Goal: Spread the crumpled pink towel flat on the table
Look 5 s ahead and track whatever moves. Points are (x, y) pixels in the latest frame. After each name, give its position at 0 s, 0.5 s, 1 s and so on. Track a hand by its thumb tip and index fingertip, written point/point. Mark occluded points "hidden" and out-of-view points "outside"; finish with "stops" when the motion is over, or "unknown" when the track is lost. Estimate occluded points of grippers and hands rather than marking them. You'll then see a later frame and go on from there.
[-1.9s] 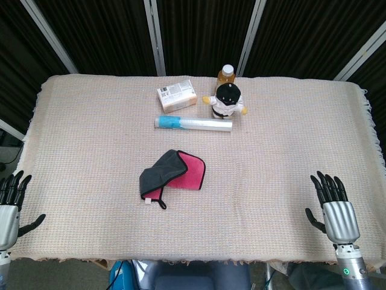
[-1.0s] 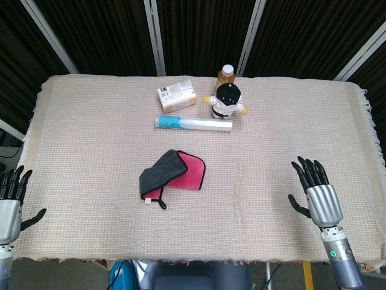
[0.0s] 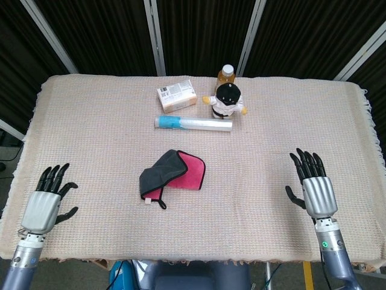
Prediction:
pink and grey towel: (173, 175) (173, 175) (173, 175) (173, 175) (173, 175) (173, 175) (173, 175) (173, 173) (176, 163) (188, 162) (191, 147)
left hand: (77, 208)/(77, 187) (125, 210)/(131, 193) (153, 211)/(160, 201) (163, 212)/(170, 204) (168, 212)/(173, 202) (166, 208)/(170, 200) (166, 207)/(168, 200) (165, 199)/(167, 194) (167, 170)/(169, 165) (183, 131)/(187, 125) (197, 113)/(202, 106)
right hand: (286, 187)/(290, 153) (286, 187)/(291, 154) (288, 187)/(293, 153) (288, 186)/(295, 153) (288, 186)/(295, 152) (288, 186)/(295, 152) (288, 186)/(295, 152) (289, 186)/(295, 152) (290, 184)/(298, 150) (286, 175)/(295, 140) (279, 171)/(287, 135)

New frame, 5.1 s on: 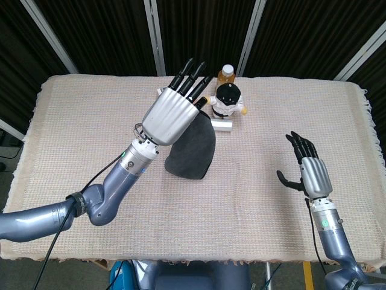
pink and grey towel: (191, 144) (192, 145) (199, 148) (203, 151) (204, 153) (205, 155) (207, 156) (213, 155) (217, 153) (218, 149) (221, 144)
left hand: (200, 111)/(205, 103) (209, 115)/(214, 108) (219, 122)/(224, 116) (225, 127)/(230, 122) (227, 130)/(232, 126) (229, 134)/(233, 129) (230, 135)/(235, 131) (229, 136)/(233, 132) (221, 132)/(226, 129) (204, 124)/(208, 121) (179, 122)/(182, 118)
right hand: (277, 171)/(286, 135) (265, 173)/(270, 137) (262, 163)/(267, 128) (248, 162)/(249, 127) (233, 163)/(231, 130) (228, 160)/(229, 133) (232, 155)/(233, 135) (239, 155)/(237, 135) (246, 153)/(242, 138) (255, 151)/(252, 138) (261, 148)/(260, 134)

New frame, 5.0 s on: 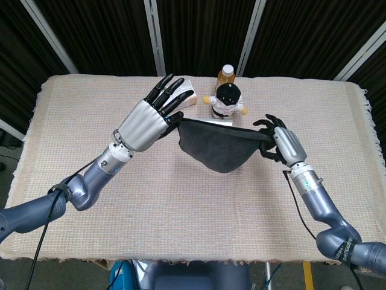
pink and grey towel: (221, 144) (215, 143) (217, 136) (219, 145) (216, 166) (217, 175) (218, 179) (218, 182) (218, 184) (219, 188) (220, 192)
left hand: (179, 122)/(182, 118) (170, 123)/(172, 120) (169, 122)/(171, 118) (165, 138)/(166, 134) (154, 171)/(154, 168) (153, 189)/(153, 186) (156, 197)/(156, 194) (158, 203)/(158, 200) (159, 209)/(159, 206) (157, 216)/(157, 213) (155, 219)/(155, 216)
right hand: (261, 148)/(260, 134) (258, 137)/(256, 125) (258, 129)/(257, 117) (260, 144)/(259, 133) (260, 174)/(258, 163) (259, 191)/(258, 180) (258, 200)/(255, 189) (256, 206)/(254, 195) (256, 209)/(254, 198) (256, 216)/(253, 205) (256, 219)/(253, 207)

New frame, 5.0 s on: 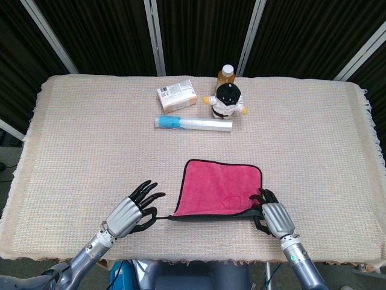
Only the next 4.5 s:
pink and grey towel: (220, 192) (220, 195) (220, 195) (220, 195) (220, 195) (220, 196) (220, 197) (220, 200) stops
left hand: (155, 219)/(155, 216) (152, 224)/(163, 204) (145, 218)/(156, 193) (125, 216)/(133, 184) (109, 211)/(113, 175) (110, 213)/(115, 176) (111, 214)/(115, 177) (111, 214)/(115, 178) (111, 214)/(115, 178) (108, 213)/(112, 176)
right hand: (256, 219)/(253, 207) (256, 221)/(250, 193) (263, 218)/(257, 191) (267, 214)/(258, 190) (255, 220)/(242, 195) (248, 224)/(236, 202) (253, 229)/(241, 212) (259, 240)/(247, 223) (265, 249)/(253, 233) (270, 237)/(258, 216)

